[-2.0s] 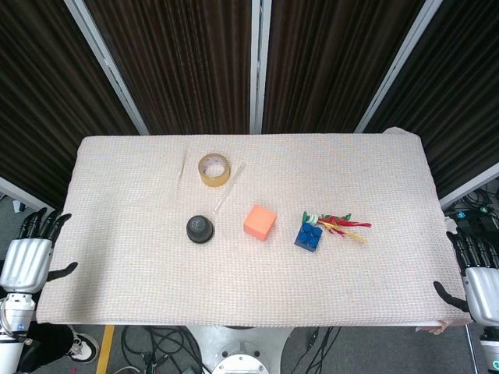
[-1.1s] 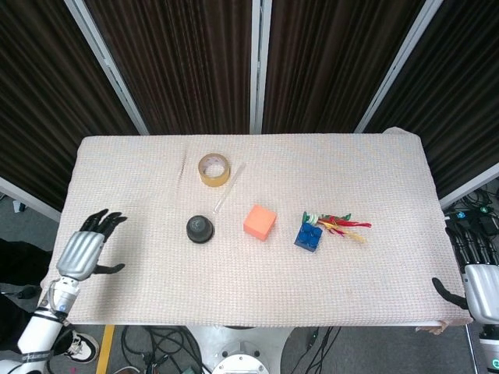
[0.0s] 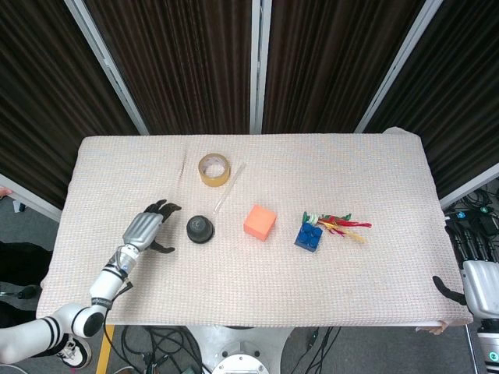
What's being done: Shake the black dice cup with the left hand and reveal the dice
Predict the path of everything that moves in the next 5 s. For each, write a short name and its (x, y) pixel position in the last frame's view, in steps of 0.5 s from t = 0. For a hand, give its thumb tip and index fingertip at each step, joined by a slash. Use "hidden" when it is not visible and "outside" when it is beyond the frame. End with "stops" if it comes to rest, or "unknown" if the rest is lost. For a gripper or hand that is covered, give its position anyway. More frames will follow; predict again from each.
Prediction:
black dice cup cover: (200, 228) (200, 228) (200, 228) (200, 228) (200, 228) (200, 228) (200, 228) (198, 225) (196, 219) (193, 216) (186, 207)
black dice cup base: (200, 230) (200, 230) (200, 230) (200, 230) (200, 230) (200, 230) (200, 230) (199, 228) (196, 221) (193, 218) (188, 210)
left robot hand: (174, 249)/(181, 208) (187, 248)/(195, 207) (193, 248)/(203, 208) (196, 245)/(205, 207) (198, 245)/(207, 207) (198, 246)/(208, 208) (200, 245)/(208, 207) (197, 242)/(206, 206) (196, 236)/(203, 206) (193, 233)/(200, 204) (188, 227)/(194, 195)
right robot hand: (434, 277)/(446, 227) (435, 277)/(448, 227) (437, 277)/(449, 228) (438, 277)/(451, 228) (440, 277)/(454, 228) stops

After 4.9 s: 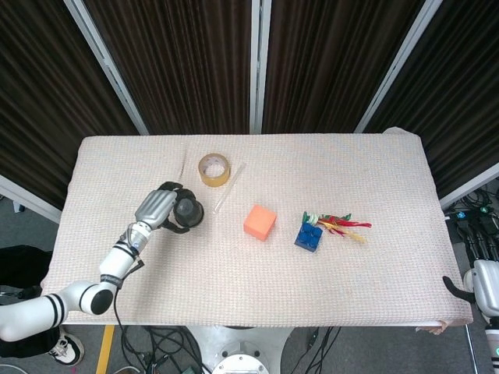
black dice cup cover: (187, 210) (183, 195) (187, 187) (176, 204) (205, 212) (218, 220) (188, 200) (229, 226) (193, 207) (197, 218) (200, 229)
black dice cup base: (189, 213) (185, 198) (189, 190) (177, 207) (205, 214) (218, 223) (188, 202) (229, 228) (194, 209) (198, 219) (201, 231)
left robot hand: (189, 230)/(195, 199) (185, 215)/(191, 182) (189, 207)/(196, 174) (176, 223)/(183, 192) (203, 230)/(212, 198) (214, 239)/(225, 206) (187, 218)/(194, 187) (224, 243)/(237, 211) (190, 225)/(200, 193) (196, 235)/(204, 204) (198, 246)/(207, 216)

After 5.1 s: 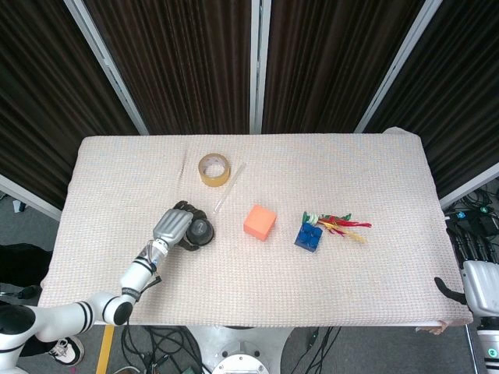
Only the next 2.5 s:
black dice cup cover: (200, 231) (200, 235) (201, 235) (201, 233) (195, 222) (188, 209)
left robot hand: (198, 248)/(207, 217) (196, 249)/(207, 218) (196, 249)/(208, 219) (196, 247)/(207, 220) (191, 237)/(201, 209) (182, 224)/(189, 188)

